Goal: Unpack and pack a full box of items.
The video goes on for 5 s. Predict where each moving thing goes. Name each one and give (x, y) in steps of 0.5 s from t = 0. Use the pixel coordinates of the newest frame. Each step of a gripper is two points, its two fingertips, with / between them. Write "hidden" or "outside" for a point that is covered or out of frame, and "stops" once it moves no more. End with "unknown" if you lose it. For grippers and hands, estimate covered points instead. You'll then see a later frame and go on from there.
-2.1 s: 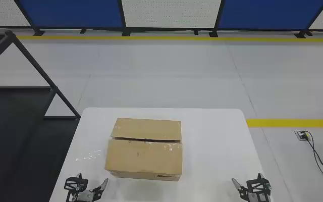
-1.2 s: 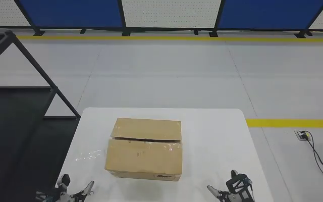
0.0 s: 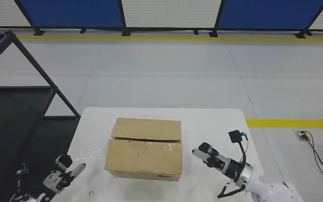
robot's left gripper: (66, 156)/(85, 166) (76, 155)/(91, 163) (84, 148)/(98, 153) (86, 148)/(95, 152) (92, 149)/(102, 155) (96, 151)/(106, 157) (96, 152)/(106, 158) (94, 153)/(105, 159) (94, 152)/(104, 159) (88, 151)/(96, 159) (87, 150)/(94, 158)
robot's right gripper: (193, 152)/(200, 147) (190, 148)/(196, 146) (180, 149)/(183, 145) (183, 173)/(177, 158) outside/(174, 181) outside/(173, 197) outside/(171, 198) outside/(172, 196) outside/(171, 184) (177, 160)/(173, 156) (177, 135)/(179, 143)

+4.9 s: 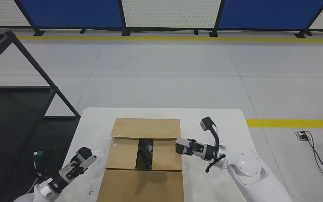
robot's left gripper: (88, 150)/(95, 158) (86, 150)/(93, 158) (83, 153)/(88, 161) (83, 153)/(88, 161) (81, 155)/(86, 163) (81, 155)/(85, 163) (80, 154)/(85, 161) (74, 151)/(81, 159) (89, 158)/(98, 169) (104, 163)/(112, 178) (103, 162)/(109, 176)
robot's right gripper: (176, 139)/(177, 145) (177, 131)/(176, 140) (169, 105)/(174, 115) (169, 103)/(174, 113) (166, 90)/(173, 104) (162, 97)/(173, 112) (156, 93)/(163, 108) (142, 114)/(151, 127) (134, 126)/(148, 138) (131, 128)/(146, 139) (124, 129)/(139, 140)

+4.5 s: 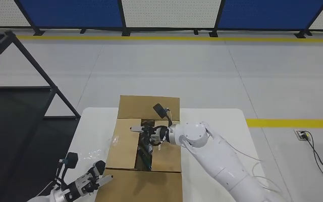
robot's left gripper: (104, 163)/(112, 178) (103, 162)/(109, 176) (78, 155)/(81, 165) (61, 153)/(64, 160) (63, 154)/(70, 161) (70, 157)/(82, 162) (71, 156)/(85, 158) (70, 158)/(84, 153) (75, 162)/(93, 155) (78, 164)/(98, 159) (62, 155)/(81, 151)
robot's right gripper: (131, 128)/(146, 139) (124, 129)/(139, 140) (110, 121)/(123, 132) (89, 124)/(105, 135) (75, 136)/(92, 146) (75, 136)/(91, 147) (81, 133)/(95, 140) (104, 121)/(111, 125) (122, 115)/(125, 118) (127, 116)/(130, 119) (131, 120)/(134, 121)

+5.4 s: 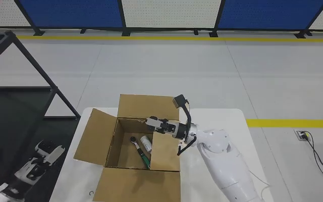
robot's left gripper: (51, 142)/(63, 148) (103, 136)/(102, 145) (117, 140)/(117, 144) (139, 152)/(149, 148) (155, 148)/(167, 144) (168, 136)/(179, 135) (189, 136)/(206, 132) (194, 136)/(211, 129) (176, 114)/(183, 106) (128, 113)/(122, 111) (86, 119)/(63, 120)
robot's right gripper: (147, 121)/(149, 122) (178, 133)/(174, 131) (185, 138)/(181, 137) (211, 140)/(196, 136) (220, 149)/(203, 142) (228, 158)/(206, 147) (237, 171)/(215, 156) (213, 157)/(206, 155) (206, 156)/(203, 157) (199, 160)/(199, 162) (176, 149)/(177, 145)

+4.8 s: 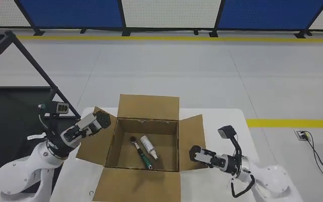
robot's left gripper: (108, 116)/(92, 115) (60, 134)/(27, 138) (56, 139)/(20, 143) (39, 139)/outside (31, 141)/outside (43, 147)/(4, 147) (51, 154)/(16, 156) (54, 156)/(20, 159) (55, 156)/(21, 159) (55, 157)/(21, 159) (61, 157)/(30, 159)
robot's right gripper: (195, 156)/(190, 151) (145, 144)/(160, 138) (138, 142)/(154, 137) (128, 153)/(154, 138) (134, 151)/(159, 137) (140, 151)/(164, 136) (144, 149)/(158, 139) (145, 151)/(156, 144) (146, 155)/(157, 148) (150, 152)/(154, 150) (145, 148)/(149, 145)

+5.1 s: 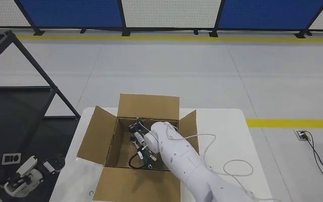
white spray bottle: (143, 142) (140, 138) (145, 139) (147, 139) (144, 136) (197, 129) (224, 141) (233, 147) (235, 150) (238, 153) (239, 152)
robot's left gripper: (63, 157)/(32, 159) (68, 156)/(39, 158) (71, 155)/(43, 158) (70, 155)/(41, 157) (66, 155)/(37, 156) (65, 150)/(31, 152) (59, 145)/(18, 146) (61, 148)/(20, 149) stops
robot's right gripper: (144, 146)/(148, 143) (140, 141)/(144, 137) (140, 142)/(144, 139) (151, 148)/(155, 144) (148, 145)/(153, 141) (194, 140)/(199, 137) (230, 152)/(235, 153) (230, 154)/(235, 155) (233, 159)/(238, 161) (236, 163)/(241, 164) (229, 160)/(252, 165)

